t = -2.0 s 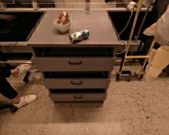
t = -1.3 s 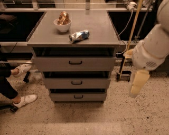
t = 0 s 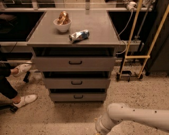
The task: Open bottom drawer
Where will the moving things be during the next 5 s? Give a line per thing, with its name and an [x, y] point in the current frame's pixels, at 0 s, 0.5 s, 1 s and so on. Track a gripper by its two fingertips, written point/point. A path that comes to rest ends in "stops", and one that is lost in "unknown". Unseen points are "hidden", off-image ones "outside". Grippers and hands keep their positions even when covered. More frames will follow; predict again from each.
robot gripper with yellow fingers: [95, 120]/[97, 134] [93, 121]/[92, 134] [93, 124]/[88, 134] [93, 126]/[84, 134] [89, 123]/[77, 134] [87, 120]/[73, 134] [86, 120]/[73, 134] [85, 113]/[73, 126] [83, 110]/[73, 126] [82, 110]/[73, 130] [81, 110]/[72, 134]

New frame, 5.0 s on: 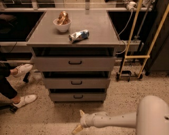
robot gripper with yellow fingers: [81, 110]/[72, 134] [86, 106]/[77, 128] [91, 102]/[81, 122] [91, 92]/[81, 110] [92, 90]/[81, 107] [92, 92]/[81, 108] [94, 92]/[81, 107] [95, 89]/[82, 102] [95, 88]/[82, 100] [95, 88]/[82, 99] [95, 88]/[82, 99]

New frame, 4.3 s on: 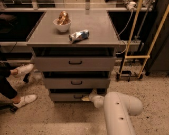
robot gripper with yellow fingers: [95, 88]/[82, 99] [95, 88]/[82, 99] [93, 88]/[83, 98] [91, 89]/[83, 96] [89, 90]/[83, 97] [88, 91]/[83, 97] [88, 92]/[83, 98] [88, 93]/[83, 99] [88, 93]/[83, 99] stops

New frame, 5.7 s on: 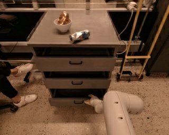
gray drawer with black handle: [78, 97] [78, 98] [78, 99] [77, 99] [78, 99] [78, 100] [78, 100] [78, 100] [78, 101] stops
robot gripper with yellow fingers: [88, 95]/[84, 102] [88, 96]/[84, 102] [88, 97]/[83, 104] [88, 98]/[83, 105] [88, 99]/[84, 105] [88, 99]/[84, 105] [88, 100]/[84, 106] [88, 101]/[84, 107] [88, 102]/[84, 108] [88, 103]/[84, 109] [88, 104]/[84, 110]

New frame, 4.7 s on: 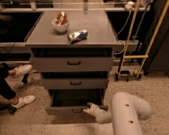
gray drawer with black handle: [77, 102] [77, 103] [78, 103] [78, 104] [77, 104] [78, 105] [78, 105] [77, 106] [77, 107] stops
robot gripper with yellow fingers: [87, 104]/[83, 110] [88, 104]/[84, 111] [88, 106]/[84, 112] [89, 107]/[84, 113] [88, 108]/[83, 114] [88, 109]/[84, 116] [88, 110]/[84, 116] [88, 111]/[83, 118] [87, 112]/[83, 118] [88, 113]/[84, 119] [88, 114]/[85, 120]

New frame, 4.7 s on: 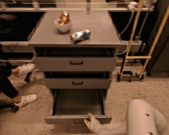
robot gripper with yellow fingers: [88, 114]/[84, 119] [88, 114]/[85, 120] [88, 115]/[85, 120] [88, 114]/[85, 120] [88, 114]/[84, 120] [91, 113]/[82, 125] [95, 112]/[79, 130] [97, 107]/[80, 124] [102, 100]/[81, 117] [108, 96]/[81, 110] [107, 91]/[78, 106]

